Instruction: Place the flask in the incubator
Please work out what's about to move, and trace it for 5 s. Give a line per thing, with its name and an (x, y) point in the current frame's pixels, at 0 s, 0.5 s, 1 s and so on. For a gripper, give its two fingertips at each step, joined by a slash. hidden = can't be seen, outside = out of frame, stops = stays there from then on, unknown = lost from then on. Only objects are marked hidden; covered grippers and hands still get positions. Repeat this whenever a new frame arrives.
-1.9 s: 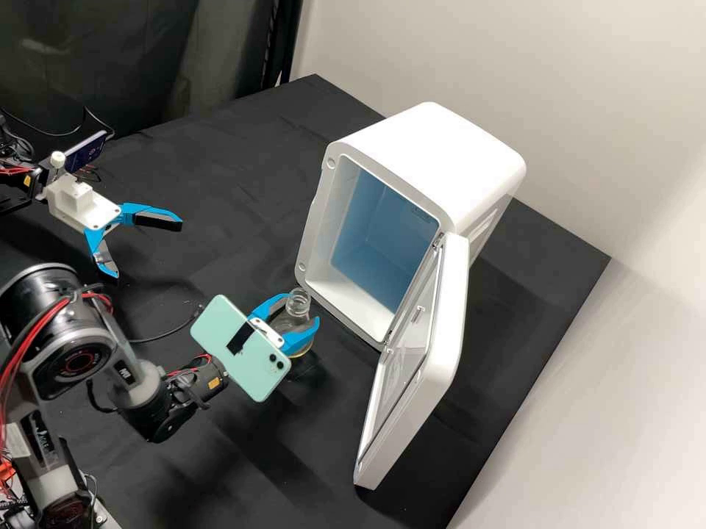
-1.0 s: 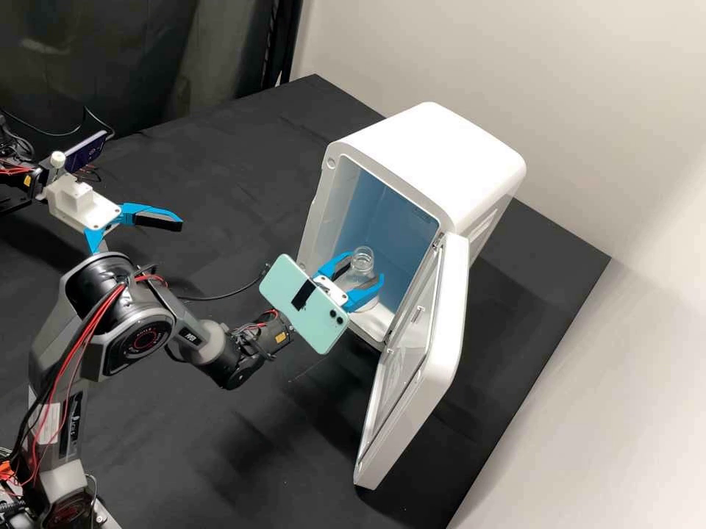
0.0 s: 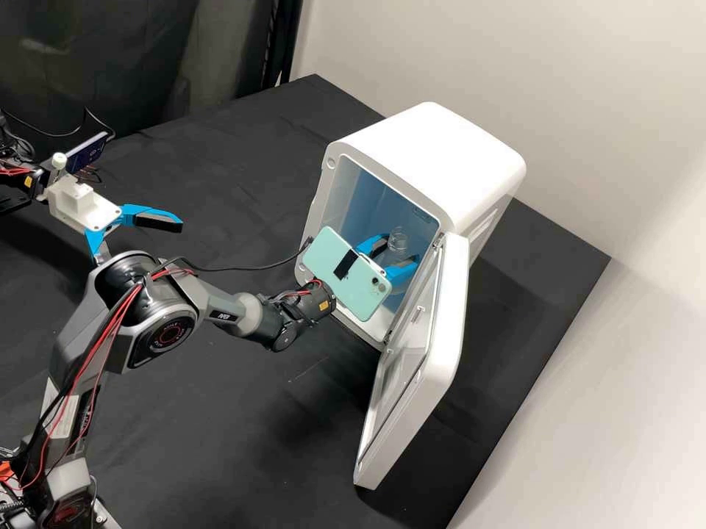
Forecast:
clear flask: (389, 267) (398, 254) (401, 247) (399, 251) (398, 254) (395, 260) (386, 257) (381, 261) (378, 267) stops
right gripper: (387, 236)/(417, 259) (397, 226)/(427, 248) (398, 216)/(426, 237) (396, 221)/(424, 243) (396, 224)/(424, 246) (394, 228)/(422, 250) (384, 225)/(413, 246) (379, 231)/(408, 250) (375, 236)/(404, 255) stops

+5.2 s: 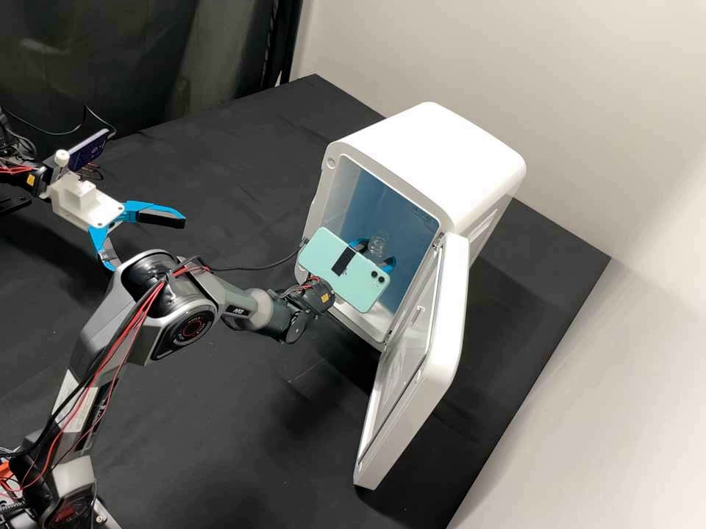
clear flask: (370, 269) (364, 270) (361, 271) (351, 269) (346, 263) (357, 265) (368, 268) (374, 271) (380, 273) (385, 274) (388, 274)
right gripper: (366, 239)/(395, 259) (360, 244)/(388, 263) (356, 245)/(385, 263) (346, 242)/(375, 260) (340, 237)/(370, 252) (352, 237)/(381, 253) (364, 239)/(392, 256) (371, 242)/(399, 259) (377, 243)/(404, 261) (383, 245)/(409, 263) (380, 253)/(411, 272)

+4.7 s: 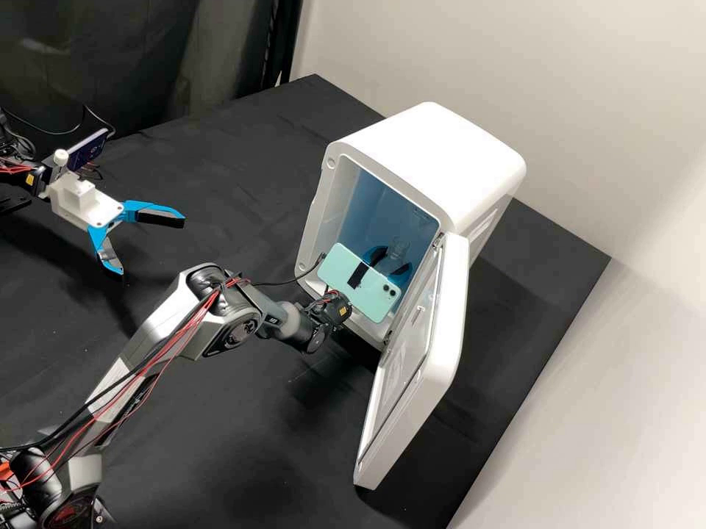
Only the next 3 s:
right gripper: (384, 247)/(411, 264) (377, 257)/(411, 277) (371, 265)/(410, 287) (368, 265)/(409, 289) (365, 266)/(409, 291) stops

